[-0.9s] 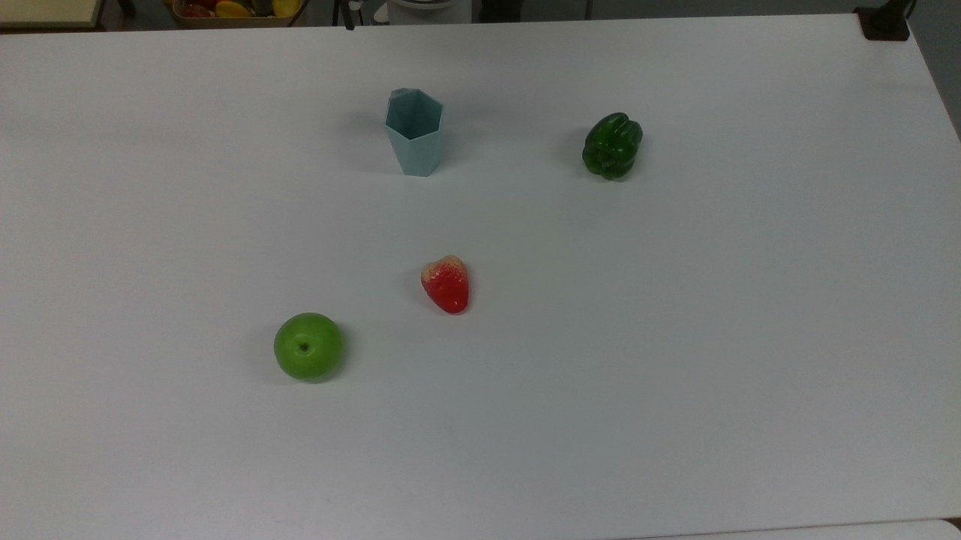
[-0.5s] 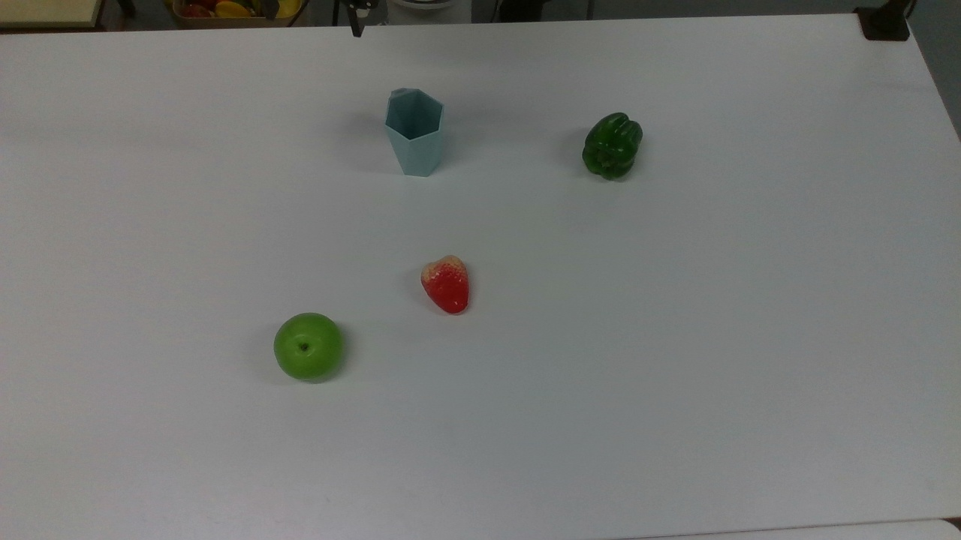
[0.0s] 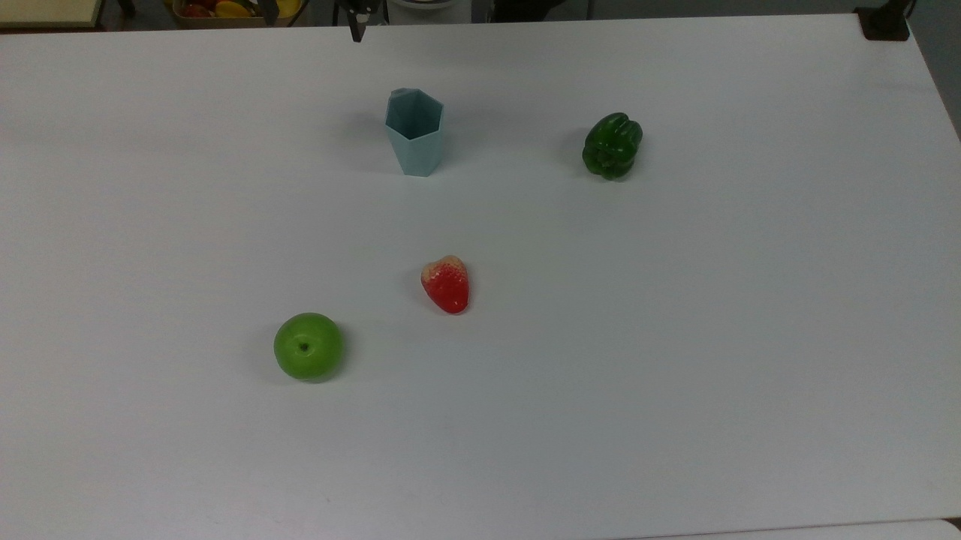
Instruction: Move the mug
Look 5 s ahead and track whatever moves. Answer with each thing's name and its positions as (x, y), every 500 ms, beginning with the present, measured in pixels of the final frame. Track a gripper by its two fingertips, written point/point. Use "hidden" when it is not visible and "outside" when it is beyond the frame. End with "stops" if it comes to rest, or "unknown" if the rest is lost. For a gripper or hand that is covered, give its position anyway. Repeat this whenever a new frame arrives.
light blue faceted mug: (414, 132) (414, 132) (414, 132) (414, 132) (414, 132) (414, 132) (414, 132) (414, 132) (416, 128) (417, 117) (335, 138)
black two-finger robot gripper: (270, 24)/(357, 40) (281, 36)/(370, 48) (293, 46)/(383, 52) (310, 65)/(398, 68) (329, 91)/(409, 90) (346, 105)/(408, 99) (361, 116)/(403, 111) (374, 124)/(396, 122) (384, 126)/(394, 123) (383, 110)/(392, 109) (299, 127)/(308, 128)

